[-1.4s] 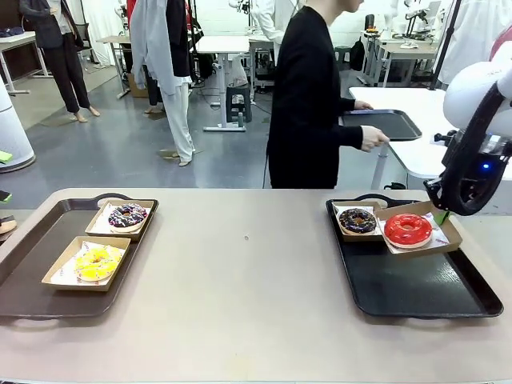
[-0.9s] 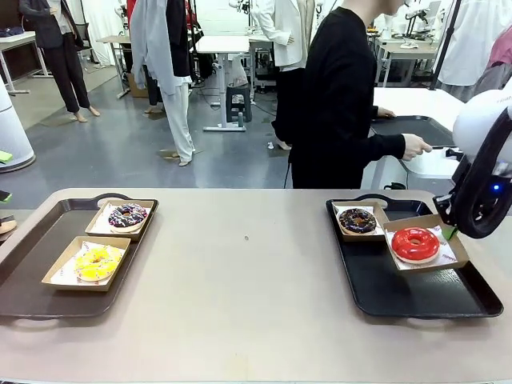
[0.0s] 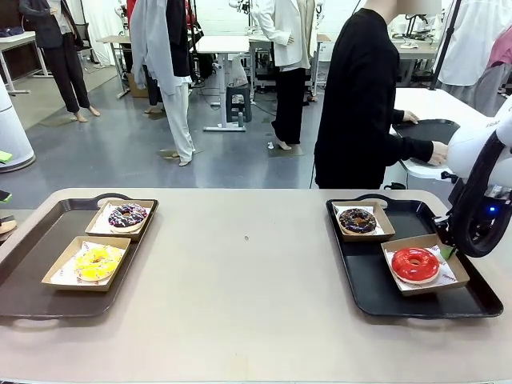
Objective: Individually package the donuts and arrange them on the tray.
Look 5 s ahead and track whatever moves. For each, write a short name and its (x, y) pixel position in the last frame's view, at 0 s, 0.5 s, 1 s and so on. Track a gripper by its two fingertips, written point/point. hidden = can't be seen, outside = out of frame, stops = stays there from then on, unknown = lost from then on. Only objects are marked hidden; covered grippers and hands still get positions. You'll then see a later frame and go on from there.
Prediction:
robot's right gripper: (446, 256)/(445, 256) (449, 256)/(433, 253) (457, 248)/(426, 244) (462, 246)/(424, 241) (463, 246)/(424, 241) (463, 246)/(424, 242) (463, 246)/(424, 242) (462, 229)/(428, 215) (476, 169)/(474, 126) (493, 177)/(497, 134) (498, 191)/(509, 151)

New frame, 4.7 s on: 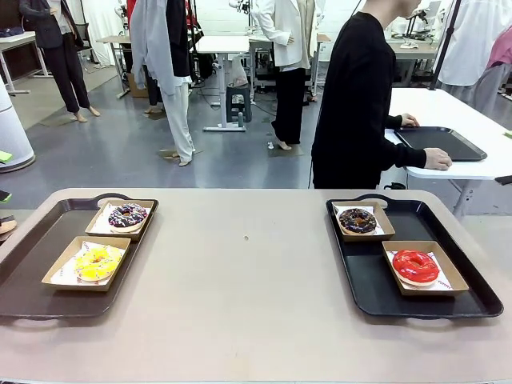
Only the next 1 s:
robot's right gripper: (497, 181)/(503, 139) (495, 199)/(506, 159) (495, 203)/(506, 164)

